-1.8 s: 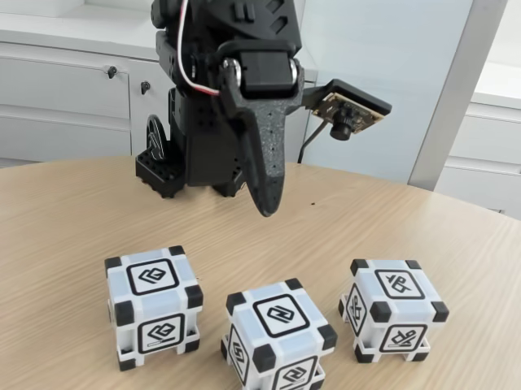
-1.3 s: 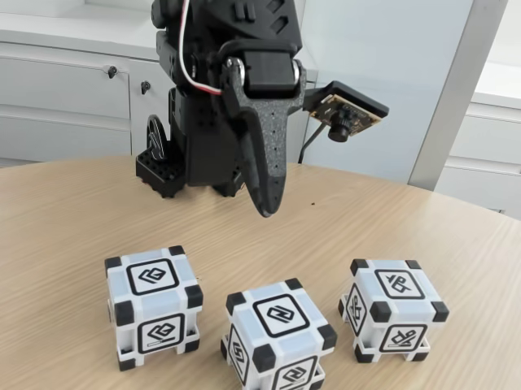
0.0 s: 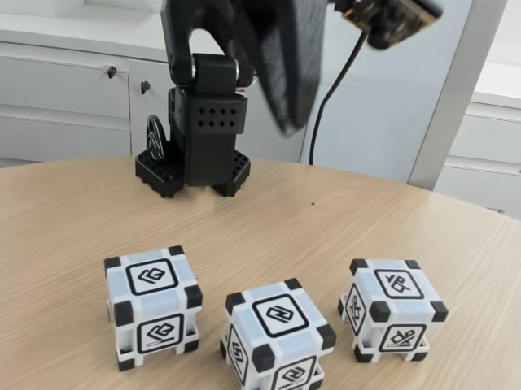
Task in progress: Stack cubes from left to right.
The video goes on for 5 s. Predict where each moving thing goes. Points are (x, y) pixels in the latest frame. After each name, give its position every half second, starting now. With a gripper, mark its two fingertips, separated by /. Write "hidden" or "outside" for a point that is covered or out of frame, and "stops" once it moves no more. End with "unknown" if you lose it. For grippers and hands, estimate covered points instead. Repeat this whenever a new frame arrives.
white cube with crossed-loop symbol: (392, 310) (392, 310) (392, 310) (392, 310) (392, 310) (392, 310) (392, 310) (392, 309) (393, 309) (394, 309) (424, 258)
black robot gripper: (287, 134)/(298, 126) (264, 175)/(302, 194) (283, 199)/(353, 208) (312, 219)/(415, 209) (341, 239)/(477, 209) (310, 270)/(457, 254) (309, 284)/(461, 272) (340, 323)/(508, 306) (346, 323)/(486, 314) (352, 324)/(464, 322) (376, 271)/(475, 254)

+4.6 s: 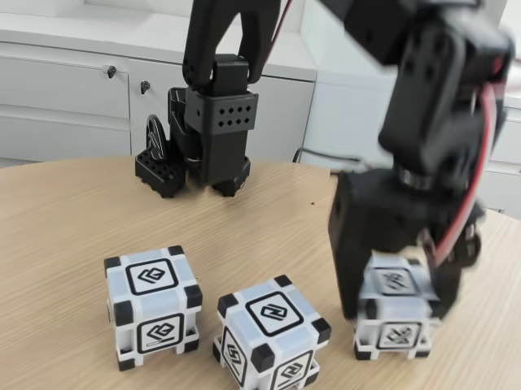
white cube with crossed-loop symbol: (393, 307) (432, 246) (437, 196) (312, 190) (187, 183) (158, 191) (153, 202) (151, 216) (147, 226) (143, 235) (145, 234)
black robot gripper: (350, 319)/(438, 318) (382, 259)/(484, 238) (387, 210)/(490, 178) (285, 201)/(333, 193) (183, 193)/(176, 209) (157, 199)/(148, 224) (149, 208)/(154, 238) (149, 224)/(142, 258) (147, 234)/(137, 269) (144, 243)/(134, 280) (146, 240)/(138, 277)

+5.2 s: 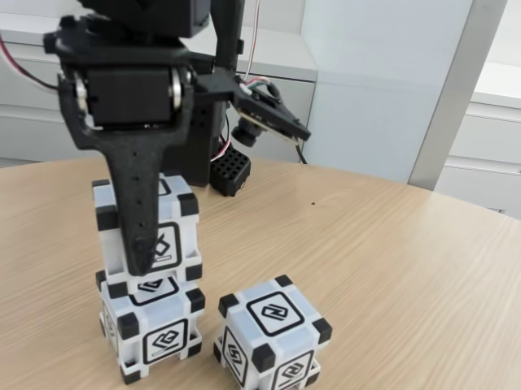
white cube with crossed-loop symbol: (147, 232) (145, 232) (143, 234) (141, 236) (139, 238) (141, 245) (144, 252) (147, 257) stops
black robot gripper: (147, 239)/(141, 275) (146, 240)/(135, 276) (145, 241)/(131, 278) (144, 242)/(128, 280) (143, 243)/(125, 282) (145, 241)/(125, 288) (148, 238)/(126, 295) (171, 233)/(186, 294) (223, 226)/(333, 283) (255, 237)/(421, 304) (257, 276)/(379, 374)

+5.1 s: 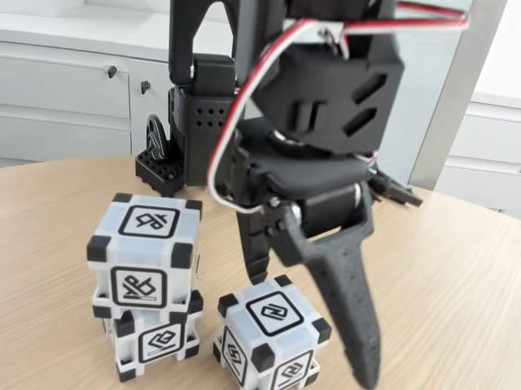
white cube with interlocking symbol: (271, 337) (255, 326) (256, 321) (261, 253) (266, 144) (251, 86) (206, 102) (161, 119) (145, 147) (137, 178) (136, 184)
black robot gripper: (258, 284)/(369, 388) (246, 313)/(254, 370) (248, 309)/(255, 365) (252, 246)/(260, 282) (255, 145)/(263, 151) (241, 89)/(243, 80) (202, 103)/(187, 102) (163, 116)/(131, 123) (155, 128)/(111, 140) (155, 141)/(101, 156) (157, 123)/(103, 108)

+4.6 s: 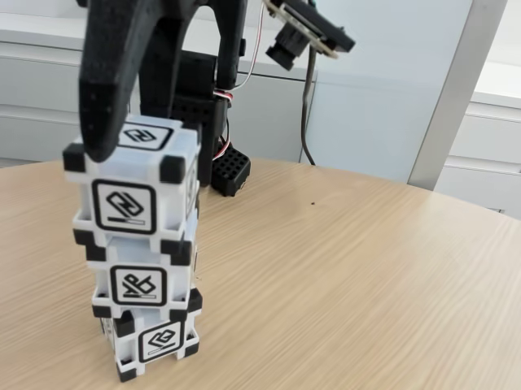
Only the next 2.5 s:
black robot gripper: (155, 143)/(99, 159) (158, 118)/(104, 96) outside (303, 41)/(314, 27) (287, 139)/(297, 131) (270, 237)/(279, 236)

